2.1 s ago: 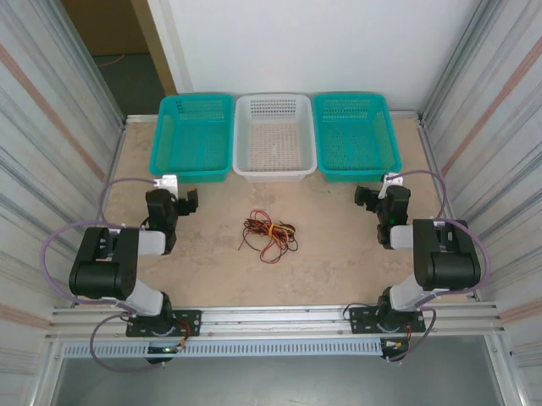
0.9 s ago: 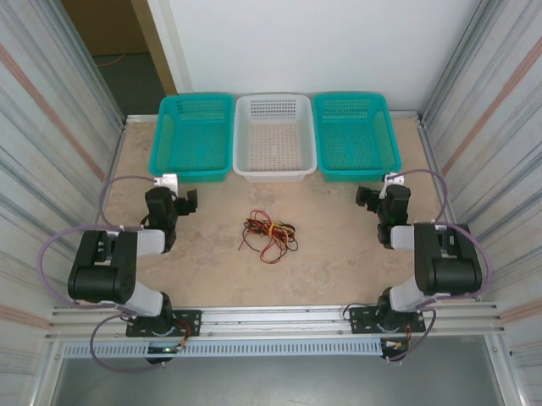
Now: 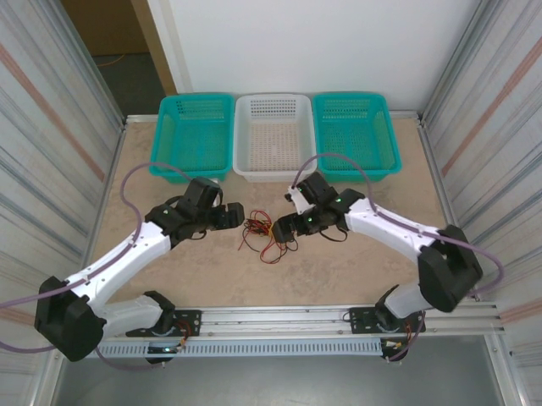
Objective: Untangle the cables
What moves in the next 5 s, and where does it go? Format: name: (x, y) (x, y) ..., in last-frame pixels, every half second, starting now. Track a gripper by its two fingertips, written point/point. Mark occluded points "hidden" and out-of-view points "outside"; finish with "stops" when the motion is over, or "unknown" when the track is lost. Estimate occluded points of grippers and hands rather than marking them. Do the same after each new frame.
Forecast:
tangled cable bundle: (269, 233) (266, 234) (262, 226) (258, 217) (255, 210) (253, 209) (251, 208) (250, 205) (251, 196) (245, 193) (238, 197)
yellow cable: (272, 228) (269, 230) (264, 220) (260, 211) (255, 203) (253, 201) (251, 200) (250, 197) (251, 188) (246, 187) (240, 191)
red cable: (268, 233) (264, 235) (260, 226) (256, 218) (252, 210) (250, 209) (248, 208) (247, 205) (249, 196) (243, 194) (236, 197)
black cable: (269, 232) (266, 233) (263, 225) (259, 217) (256, 210) (254, 209) (252, 208) (251, 205) (253, 196) (246, 193) (239, 196)
robot's left gripper: (214, 217)/(239, 214) (220, 225)/(243, 216) (227, 217)/(245, 205) (244, 206)/(252, 197) (247, 203)/(251, 197) (231, 199)/(239, 189) (240, 199)/(244, 194) (242, 195)/(245, 191) (241, 192)/(246, 184) (224, 185)/(226, 176) (230, 180)/(231, 175)
robot's right gripper: (277, 235)/(301, 226) (280, 238)/(285, 236) (280, 223)/(281, 222) (270, 214)/(272, 213) (267, 213)/(269, 212) (265, 211)/(267, 210) (259, 211)/(261, 210) (261, 207)/(263, 207) (265, 197)/(267, 196) (259, 194)/(261, 194) (250, 198)/(252, 197)

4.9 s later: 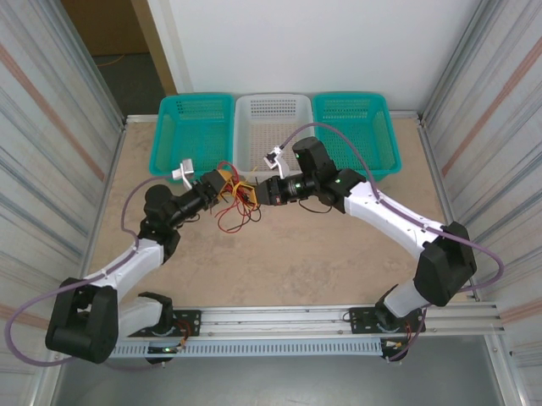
tangled cable bundle: (238, 196) (239, 198) (239, 198) (234, 192) (233, 187) (233, 179) (236, 174) (238, 185) stops
yellow cable: (240, 190) (241, 193) (241, 194) (235, 188) (235, 185) (236, 181) (241, 175) (242, 183) (243, 183) stops
red cable: (235, 196) (236, 198) (236, 197) (232, 192) (232, 187) (232, 178) (235, 173) (237, 184) stops
black cable: (239, 195) (240, 197) (240, 197) (235, 191) (234, 187) (233, 179) (235, 174) (238, 185) stops
robot's left gripper: (230, 181)/(231, 176) (229, 178)/(231, 173) (230, 178)/(232, 173) (232, 174)/(233, 167) (231, 168)/(230, 162) (222, 170)/(220, 155) (214, 149)/(219, 143) (233, 163)/(237, 160) (218, 162)/(223, 157) (231, 170)/(233, 167) (234, 171)/(234, 171)
robot's right gripper: (250, 198)/(252, 198) (253, 190)/(264, 190) (250, 191)/(266, 189) (237, 202)/(252, 199) (237, 199)/(251, 196) (240, 194)/(241, 193) (243, 187)/(245, 187) (243, 194)/(244, 194) (245, 193)/(247, 193) (244, 196)/(246, 196) (244, 198)/(246, 198)

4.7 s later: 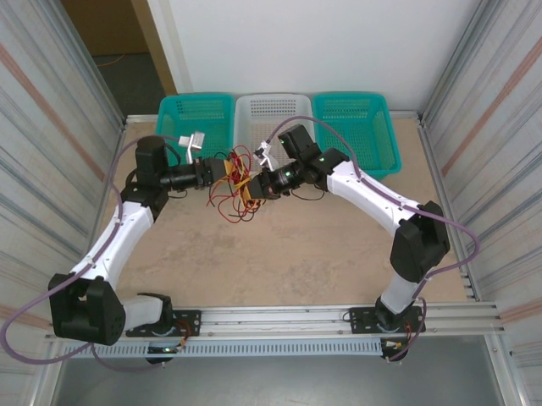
tangled cable bundle: (239, 185) (243, 188) (245, 186) (245, 183) (245, 183) (245, 185) (244, 190) (243, 197) (245, 197) (246, 194) (250, 189)
red cable: (238, 184) (242, 187) (244, 184) (243, 181) (244, 182) (244, 183) (244, 189) (242, 196) (243, 196) (244, 193) (248, 189)
black cable: (239, 185) (243, 188) (245, 186) (245, 183) (245, 184) (245, 185) (244, 191) (243, 197) (245, 198) (246, 195) (250, 190)
robot's right gripper: (245, 197)/(246, 197) (244, 195)/(251, 196) (267, 168)/(276, 170) (255, 170)/(266, 174) (238, 184)/(243, 185) (245, 188)/(247, 188) (239, 203)/(241, 203) (241, 205)/(243, 205) (266, 177)/(277, 179) (255, 171)/(260, 173) (253, 166)/(253, 166)

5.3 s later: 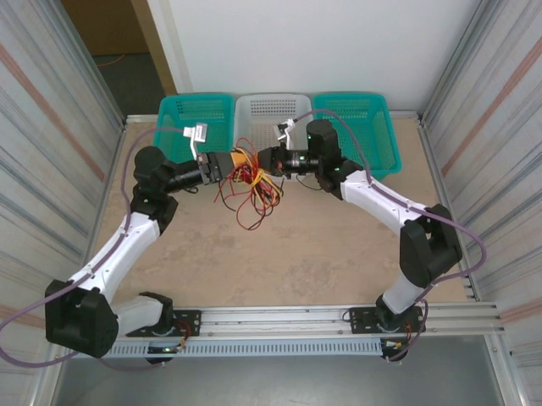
tangled cable bundle: (256, 182) (227, 158) (223, 171) (218, 184) (214, 196) (234, 210) (254, 224) (266, 233) stops
yellow cable: (258, 178) (225, 154) (264, 154) (302, 153) (340, 153) (327, 151) (313, 149) (300, 150) (282, 155) (266, 155) (268, 155)
red cable: (254, 181) (229, 158) (243, 167) (258, 175) (273, 184) (286, 173) (300, 163) (309, 158) stops
black cable: (256, 183) (227, 158) (222, 172) (217, 185) (212, 199) (230, 209) (248, 220) (259, 225) stops
robot's left gripper: (244, 159)/(244, 159) (203, 142)/(205, 141) (207, 164)/(209, 164) (213, 171)/(215, 171) (195, 190)/(197, 189) (226, 214)/(228, 213) (249, 212)/(273, 209) (220, 176)/(245, 180) (262, 168)/(276, 180) (259, 169)/(271, 179) (264, 179)/(264, 179)
robot's right gripper: (250, 162)/(250, 163) (262, 175)/(262, 176) (290, 116)/(291, 116) (312, 120)/(312, 120) (422, 124)/(422, 124) (473, 110)/(473, 111) (398, 102)/(398, 103) (353, 111)/(354, 111) (319, 115)/(320, 115) (318, 109)/(318, 109) (317, 110)/(317, 110)

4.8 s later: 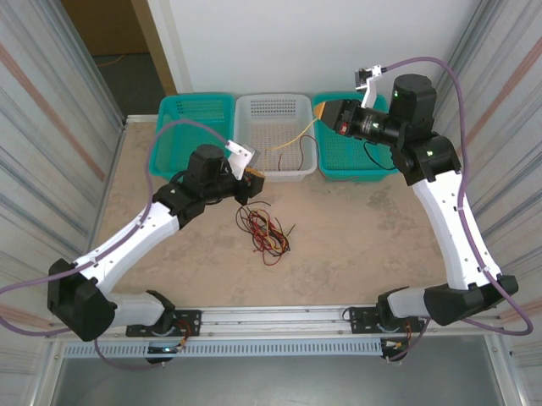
yellow cable: (267, 155) (270, 156) (265, 153) (245, 143) (205, 134) (214, 156) (212, 156) (212, 156) (213, 156) (210, 137) (204, 121)
robot's left gripper: (261, 177)/(266, 180) (260, 180)/(260, 180) (265, 183)/(272, 188) (243, 163)/(244, 163) (203, 134)/(204, 133) (192, 138)/(210, 133) (187, 170)/(206, 166) (186, 193)/(200, 184) (194, 182)/(196, 180) (195, 165)/(195, 164) (177, 137)/(177, 136)
robot's right gripper: (317, 109)/(317, 109) (316, 110)/(317, 110) (315, 109)/(315, 109) (331, 116)/(341, 123) (330, 151)/(340, 157) (330, 164)/(340, 170) (327, 178)/(337, 184) (326, 180)/(336, 186) (330, 180)/(339, 186) (332, 179)/(341, 185) (337, 171)/(347, 178)

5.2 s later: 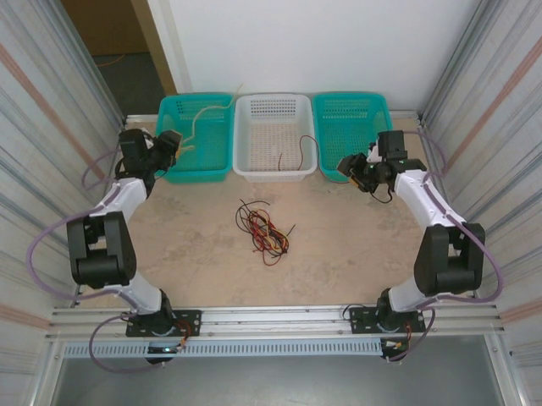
tangled cable bundle: (266, 233) (266, 233) (266, 233) (266, 233) (266, 233) (267, 233) (264, 233) (263, 229) (268, 227) (274, 227) (277, 227)
yellow cable: (202, 118) (204, 126) (206, 133) stops
red cable: (313, 160) (312, 162) (312, 163) (294, 150) (282, 125) (276, 146) stops
black cable: (258, 222) (258, 222) (258, 222) (258, 222) (258, 222) (255, 218) (250, 205) (248, 187) (220, 156) (209, 146) (226, 161)
robot's left gripper: (179, 146)/(181, 137) (185, 157)/(193, 140) (198, 165)/(212, 157) (225, 214)/(240, 210) (229, 219)/(240, 215) (240, 212)/(240, 212) (240, 197)/(240, 196) (249, 181)/(249, 181) (226, 150)/(226, 150) (196, 135)/(196, 135) (223, 158)/(223, 158)
robot's right gripper: (339, 170)/(348, 179) (307, 149)/(318, 152) (301, 149)/(302, 149) (286, 128)/(286, 128) (273, 106)/(279, 106) (271, 147)/(284, 146) (270, 220)/(286, 216) (254, 216)/(269, 213) (268, 229)/(273, 229) (263, 217)/(285, 213) (242, 199)/(260, 188)

